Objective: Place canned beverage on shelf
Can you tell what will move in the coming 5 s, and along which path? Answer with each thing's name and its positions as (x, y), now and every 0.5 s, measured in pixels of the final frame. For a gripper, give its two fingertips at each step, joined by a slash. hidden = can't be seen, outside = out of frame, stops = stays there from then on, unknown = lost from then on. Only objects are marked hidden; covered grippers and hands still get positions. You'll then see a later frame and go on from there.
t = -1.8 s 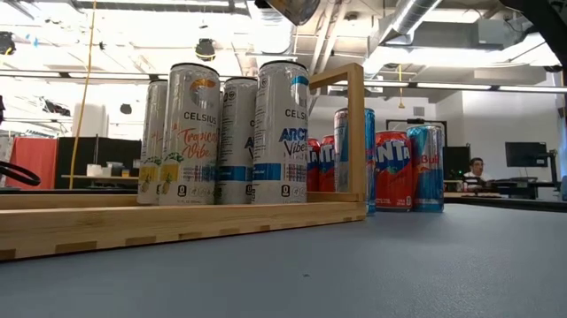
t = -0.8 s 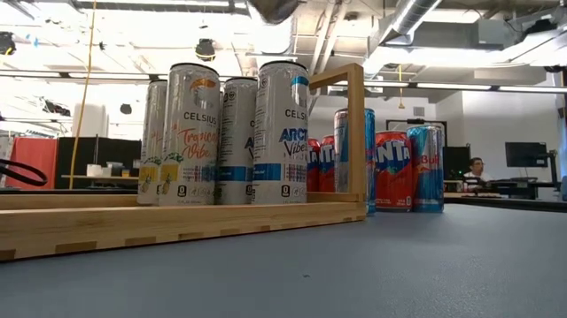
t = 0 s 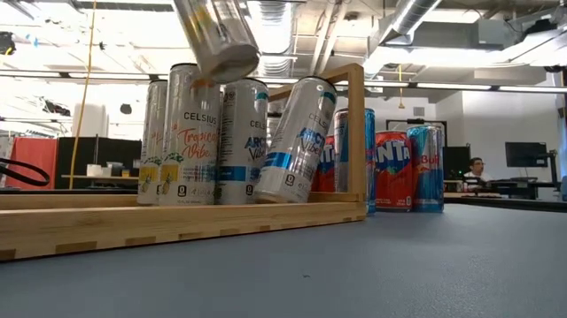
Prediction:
Celsius Tropical Vibe can: (211, 12) (191, 22) (198, 51) (200, 91) (202, 108) (205, 118) (209, 121) stops
robot's left gripper: outside outside (219, 5)/outside (224, 37)/(174, 31) (228, 68)/(178, 64) (232, 66)/(176, 62) (235, 66)/(179, 63) (239, 66)/(182, 62) (246, 61)/(191, 60) (244, 20)/(194, 10) outside

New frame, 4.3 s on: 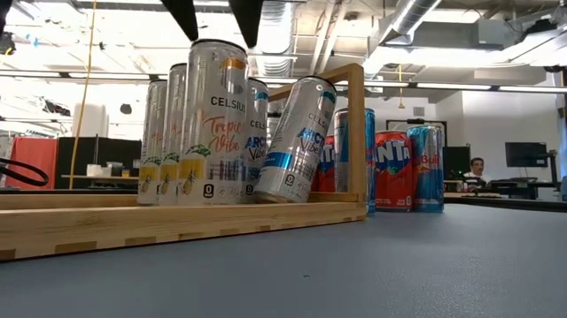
Celsius Tropical Vibe can: (214, 126) (211, 125) (210, 125) (210, 125) (210, 125) (210, 125) (210, 125) (213, 124) (220, 123) (225, 122) (232, 123)
robot's left gripper: (250, 35)/(199, 29) outside outside outside outside outside outside stops
robot's right gripper: outside outside outside outside/(210, 25) outside/(202, 22) (190, 36)/(194, 57) (208, 57)/(210, 74) (220, 65)/(220, 75) (234, 70)/(231, 79) (247, 69)/(242, 79) (248, 63)/(241, 72)

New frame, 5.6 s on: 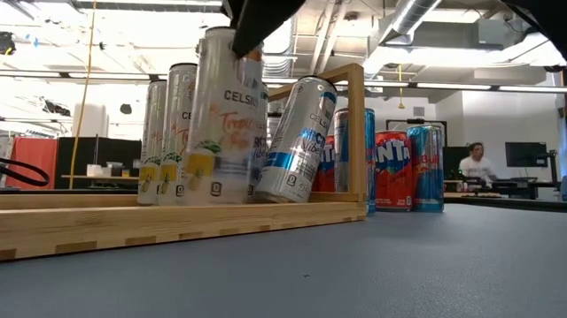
robot's right gripper: (236, 53)/(228, 63) (237, 53)/(228, 63) (232, 53)/(224, 63) (238, 53)/(227, 64) (242, 55)/(228, 65) (243, 69)/(229, 78) (254, 82)/(235, 93) (266, 73)/(247, 85) (314, 32)/(298, 43) (319, 52)/(302, 63) (316, 51)/(303, 63)

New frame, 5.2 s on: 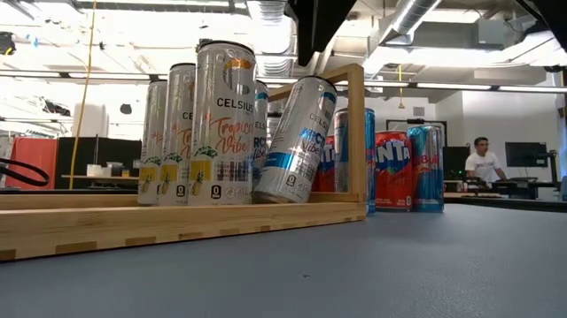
robot's right gripper: (317, 51)/(303, 63) (313, 30)/(301, 46) (339, 30)/(333, 43) (335, 86)/(333, 87) (321, 89)/(321, 89) (321, 97)/(321, 97) (317, 101)/(317, 101) (313, 97)/(313, 97) (321, 104)/(321, 104) (326, 99)/(326, 99) (321, 93)/(321, 93)

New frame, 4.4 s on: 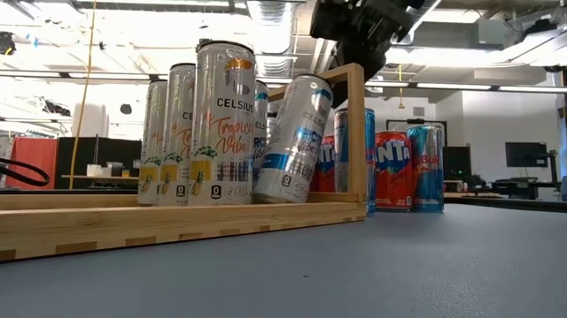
Celsius Arctic Vibe can: (293, 141) (291, 139) (290, 138) (289, 137) (288, 137) (285, 136) (281, 134) (277, 132) stops
robot's right gripper: (326, 102)/(326, 102) (321, 95)/(321, 95) (320, 92)/(320, 92) (314, 99)/(314, 99) (317, 109)/(317, 109) (312, 103)/(312, 103) (316, 96)/(316, 96) (323, 89)/(323, 89) (358, 48)/(355, 54) (369, 74)/(355, 87) (361, 110)/(344, 118)

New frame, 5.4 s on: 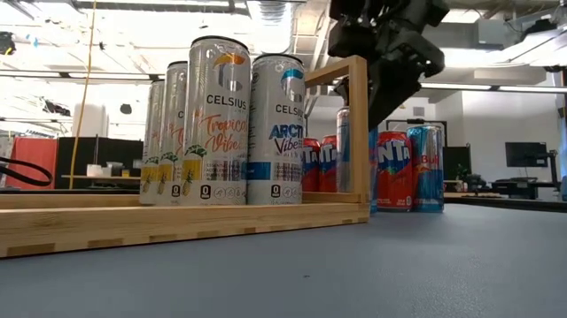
blue and silver Red Bull can: (357, 162) (359, 162) (301, 73) (230, 3) (121, 6) (90, 1) (108, 8) (127, 14) (141, 19) (142, 17) (136, 8)
robot's right gripper: (357, 125)/(338, 131) (352, 127)/(342, 130) (323, 46)/(320, 48) outside outside outside outside outside/(156, 3) outside outside outside

